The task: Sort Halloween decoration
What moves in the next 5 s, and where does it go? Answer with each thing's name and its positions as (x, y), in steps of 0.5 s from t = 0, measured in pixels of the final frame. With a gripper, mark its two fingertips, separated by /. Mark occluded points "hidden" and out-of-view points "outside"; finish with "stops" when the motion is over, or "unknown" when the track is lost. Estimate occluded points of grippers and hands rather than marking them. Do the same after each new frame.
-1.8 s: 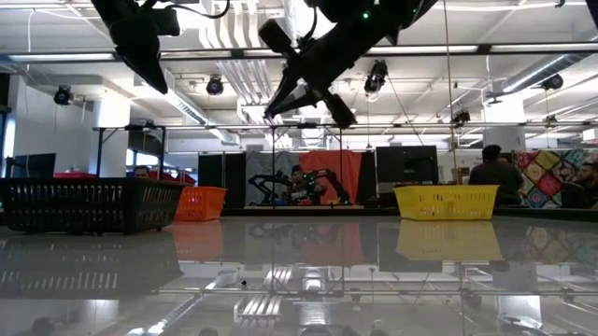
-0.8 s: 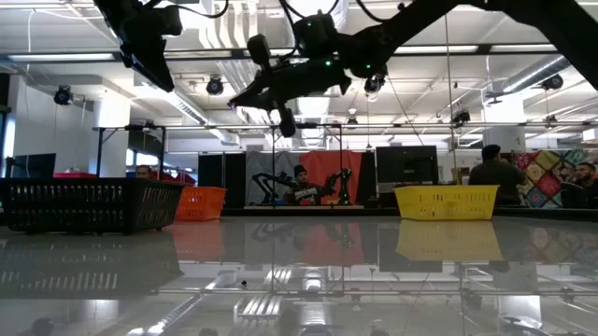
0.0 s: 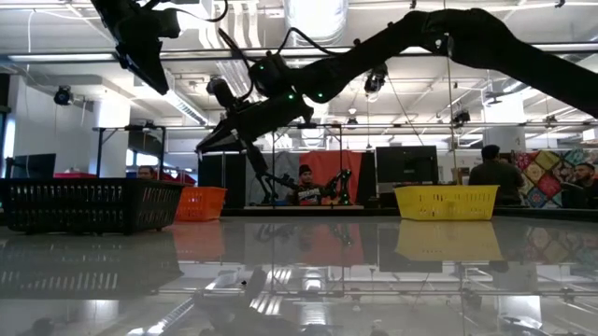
robot's left gripper: (163, 93)/(164, 90) (163, 93)/(164, 90) (175, 75)/(174, 68) (182, 57)/(179, 47) (174, 67)/(170, 58) (161, 75)/(157, 66) stops
robot's right gripper: (196, 150)/(196, 150) (192, 149)/(198, 158) (210, 89)/(213, 100) (243, 16)/(246, 30) outside/(257, 3) outside outside outside outside outside/(483, 6) (503, 42)/(494, 51)

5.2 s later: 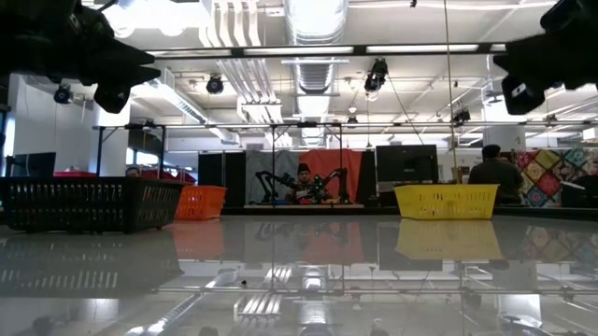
robot's left gripper: (159, 74)/(154, 63) (161, 80)/(157, 69) (163, 88)/(160, 76) (157, 72)/(153, 62) (161, 108)/(162, 101) (161, 111)/(162, 105) (162, 107)/(162, 100) stops
robot's right gripper: (504, 58)/(495, 67) (507, 72)/(498, 80) stops

